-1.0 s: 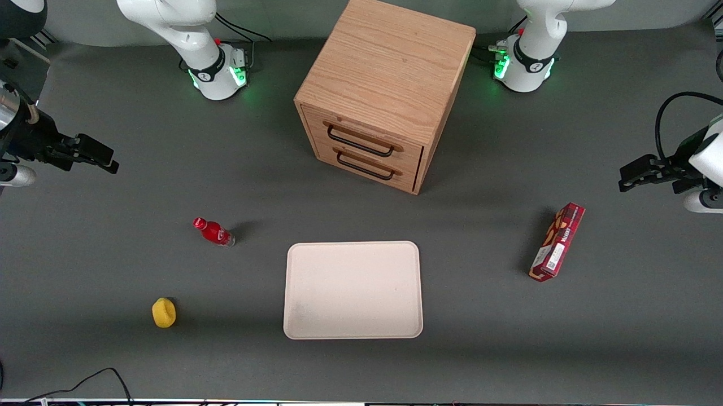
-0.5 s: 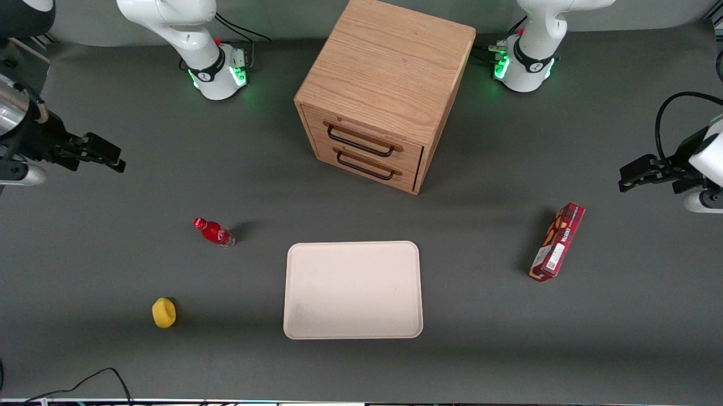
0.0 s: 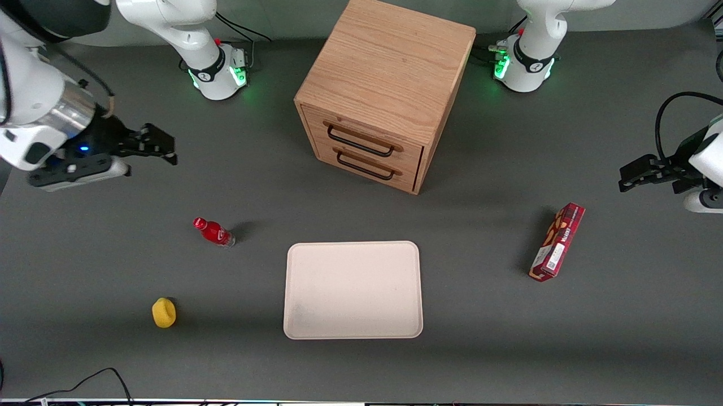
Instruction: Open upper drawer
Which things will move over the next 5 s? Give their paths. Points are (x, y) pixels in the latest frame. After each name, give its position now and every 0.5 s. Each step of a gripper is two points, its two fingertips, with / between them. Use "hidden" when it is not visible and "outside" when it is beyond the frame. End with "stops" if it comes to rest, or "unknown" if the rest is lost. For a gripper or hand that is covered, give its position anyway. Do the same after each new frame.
wooden upper drawer with black handle: (382, 97) (382, 97) (382, 97) (382, 97) (382, 97) (382, 97) (382, 97) (375, 112) (368, 127) (361, 141) (353, 157)
gripper: (133, 172)/(175, 161) (234, 190)/(267, 161) (314, 181)/(334, 146) (340, 174)/(356, 139) (348, 170)/(363, 137) (349, 175)/(363, 142) (351, 180)/(364, 148) (341, 198)/(354, 165) (330, 213)/(344, 180) (315, 228)/(331, 196) (299, 245)/(317, 212)

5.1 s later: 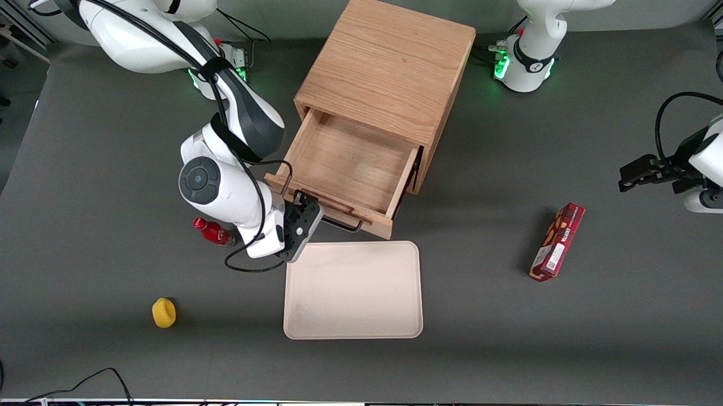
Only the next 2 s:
wooden upper drawer with black handle: (351, 161) (346, 173) (342, 182) stops
gripper: (298, 248)/(316, 216) (290, 260)/(311, 228) (282, 267)/(304, 235) (277, 266)/(301, 233) (162, 240)/(196, 212)

